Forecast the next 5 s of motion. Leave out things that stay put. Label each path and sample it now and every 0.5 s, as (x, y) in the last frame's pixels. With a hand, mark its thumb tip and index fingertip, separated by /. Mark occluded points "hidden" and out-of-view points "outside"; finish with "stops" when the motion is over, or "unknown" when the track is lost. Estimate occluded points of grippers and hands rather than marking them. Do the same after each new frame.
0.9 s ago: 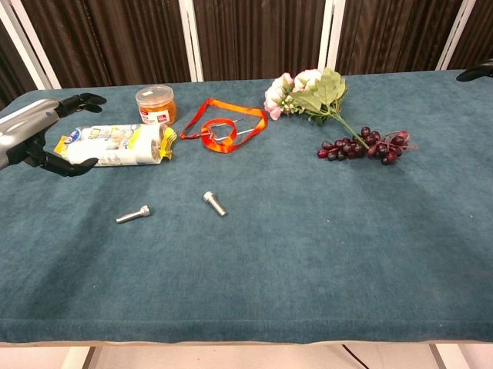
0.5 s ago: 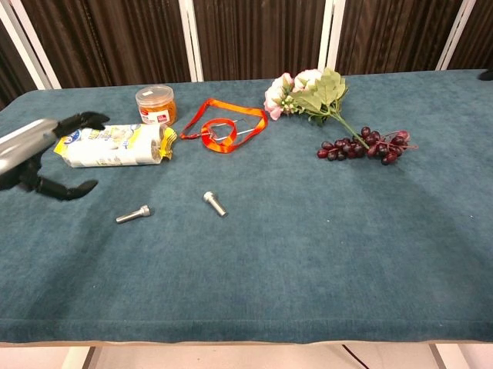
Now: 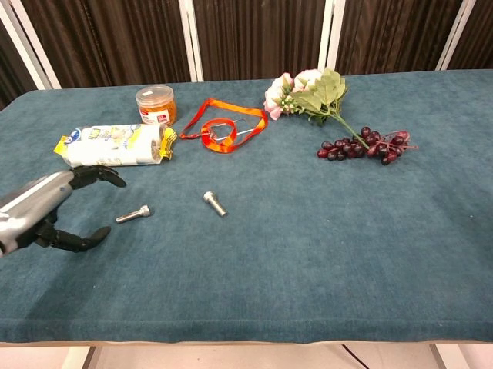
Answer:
silver socket-head bolt: (134, 214) (134, 214) (134, 214) (132, 213) (128, 207) (131, 206) (132, 204) (132, 204) hidden (132, 204) (132, 204)
left robot hand: (110, 228)/(126, 185) (122, 228)/(131, 202) (125, 223)/(129, 212) (123, 219)/(126, 210) (117, 208)/(123, 198) (123, 208)/(133, 187) (142, 204)/(154, 175) (191, 201)/(205, 176) (209, 210)/(222, 191) (215, 219)/(225, 203) (216, 218)/(223, 208)

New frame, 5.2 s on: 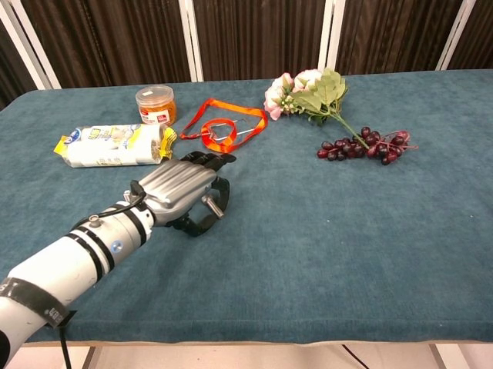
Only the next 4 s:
silver socket-head bolt: (213, 206) (210, 211) (211, 207) (206, 199) (204, 194) (202, 189) (200, 185) stops
left robot hand: (216, 216)/(222, 209) (219, 219)/(223, 212) (218, 213)/(221, 205) (212, 202)/(214, 193) (209, 197)/(210, 188) (207, 191)/(207, 182) (204, 187)/(208, 169) (205, 184)/(215, 151) outside

